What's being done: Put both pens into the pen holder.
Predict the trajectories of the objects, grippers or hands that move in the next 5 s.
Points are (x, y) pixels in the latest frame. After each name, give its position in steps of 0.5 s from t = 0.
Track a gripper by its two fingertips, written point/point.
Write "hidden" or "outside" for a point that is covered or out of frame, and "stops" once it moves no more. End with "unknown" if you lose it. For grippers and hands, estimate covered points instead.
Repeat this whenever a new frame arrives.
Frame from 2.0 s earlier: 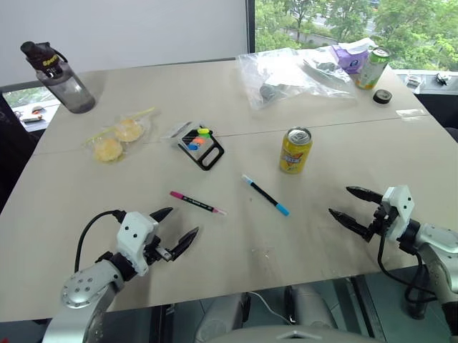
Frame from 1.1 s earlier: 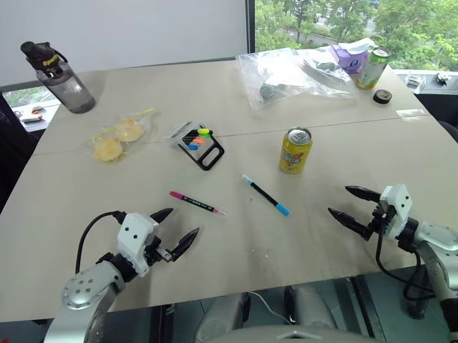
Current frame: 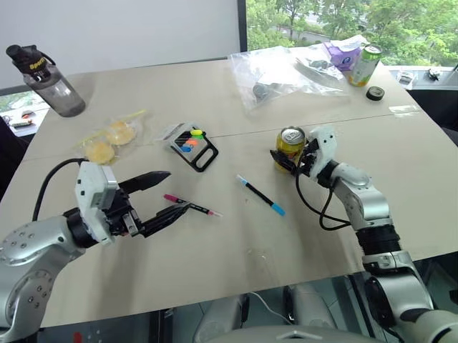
yellow soda can: (290, 150) (310, 141) (365, 141) (388, 143) (390, 144) (392, 145) (393, 147) (392, 147) (391, 146) (391, 146) (396, 149)
black pen with blue caps: (261, 195) (263, 195) (258, 195) (256, 195) (258, 195) (259, 195) (262, 190) (263, 173) (253, 155) (250, 158) (248, 149)
left gripper: (171, 174)/(192, 204) (184, 166)/(203, 196) (196, 164)/(213, 194) (197, 170)/(214, 200) (188, 188)/(205, 217) (182, 202)/(198, 231) (186, 193)/(204, 221) (202, 164)/(222, 183) (229, 138)/(246, 142) (242, 142)/(247, 144) (245, 134)/(252, 139)
right gripper: (295, 139)/(270, 151) (317, 131)/(291, 139) (373, 131)/(346, 134) (376, 138)/(348, 141) (314, 156)/(294, 174) (279, 184)/(268, 203) (278, 195)/(274, 200) (277, 181)/(273, 186) (267, 166)/(263, 171) (268, 171)/(257, 185) (326, 167)/(310, 187)

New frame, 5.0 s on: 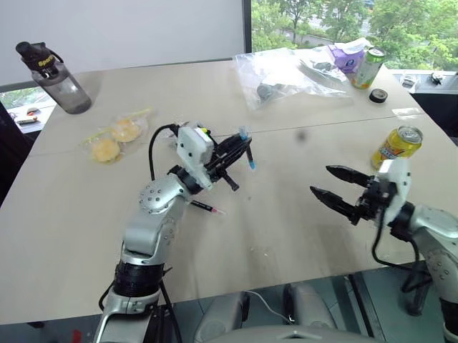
yellow soda can: (396, 149) (398, 150) (398, 150) (398, 150) (395, 149) (391, 146) (387, 144) (383, 143) (381, 144) (385, 145) (387, 143)
black pen with blue caps: (248, 149) (221, 129) (210, 138) (200, 142) (190, 141) (184, 141) (179, 140) stops
black pen with pink caps: (197, 204) (198, 203) (198, 203) (198, 203) (196, 204) (193, 205) (190, 206) (187, 207) (187, 207) (211, 197) (264, 167)
left gripper: (245, 134)/(252, 139) (233, 127)/(236, 134) (222, 134)/(225, 141) (211, 134)/(214, 140) (192, 143)/(200, 153) (177, 166)/(188, 186) (163, 188)/(176, 219) (136, 222)/(154, 252) (116, 249)/(138, 279) (143, 218)/(163, 249) (222, 152)/(235, 182)
right gripper: (326, 167)/(310, 187) (332, 161)/(321, 184) (330, 158)/(319, 182) (329, 153)/(316, 177) (313, 154)/(299, 178) (287, 157)/(274, 183) (261, 160)/(249, 187) (222, 178)/(213, 200) (200, 207)/(195, 219) (226, 196)/(223, 202) (279, 167)/(276, 173)

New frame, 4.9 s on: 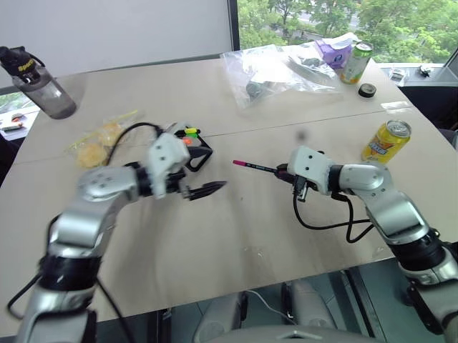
yellow soda can: (386, 143) (389, 142) (390, 142) (389, 141) (390, 142) (389, 141) (392, 144) (394, 147) stops
black pen with blue caps: (177, 139) hidden hidden hidden hidden (180, 136) (185, 135) stops
black pen with pink caps: (263, 168) (267, 165) (267, 173) (268, 178) (272, 178) (271, 179) (273, 182) (274, 185) (268, 166) (252, 145) (235, 133)
left gripper: (212, 151)/(228, 182) (264, 157)/(265, 180) (273, 167)/(274, 176) (268, 167)/(269, 170) (271, 165)/(266, 186) (269, 167)/(268, 186) (271, 173)/(269, 185) (273, 180)/(271, 185) (267, 161)/(266, 166) (249, 140)/(251, 145) (231, 127)/(234, 133)
right gripper: (277, 168)/(274, 174) (286, 164)/(283, 170) (285, 158)/(280, 176) (285, 157)/(277, 186) (301, 170)/(288, 199) (334, 194)/(317, 221) (337, 190)/(318, 216) (341, 186)/(320, 212) (347, 176)/(327, 200) (356, 161)/(337, 185) (357, 152)/(340, 177)

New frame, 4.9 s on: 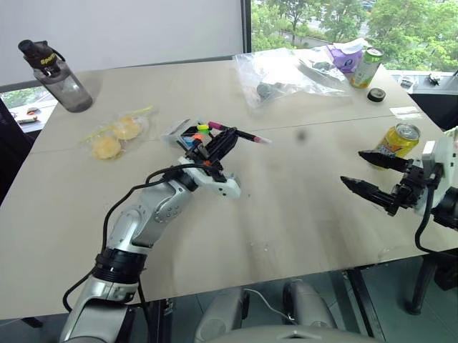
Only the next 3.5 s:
black pen with pink caps: (240, 133) (217, 134) (211, 134) (209, 135) (205, 134) (187, 134) (185, 134) (182, 133)
left gripper: (235, 127)/(238, 133) (214, 128)/(217, 134) (209, 129)/(213, 135) (209, 131)/(213, 136) (207, 130)/(211, 136) (195, 124)/(213, 141) (198, 122)/(220, 150) (190, 194)/(215, 218)
right gripper: (358, 152)/(340, 177) (356, 150)/(339, 175) (354, 148)/(338, 173) (353, 146)/(337, 172) (351, 145)/(336, 171) (354, 146)/(336, 172) (354, 146)/(336, 173) (344, 174)/(328, 200)

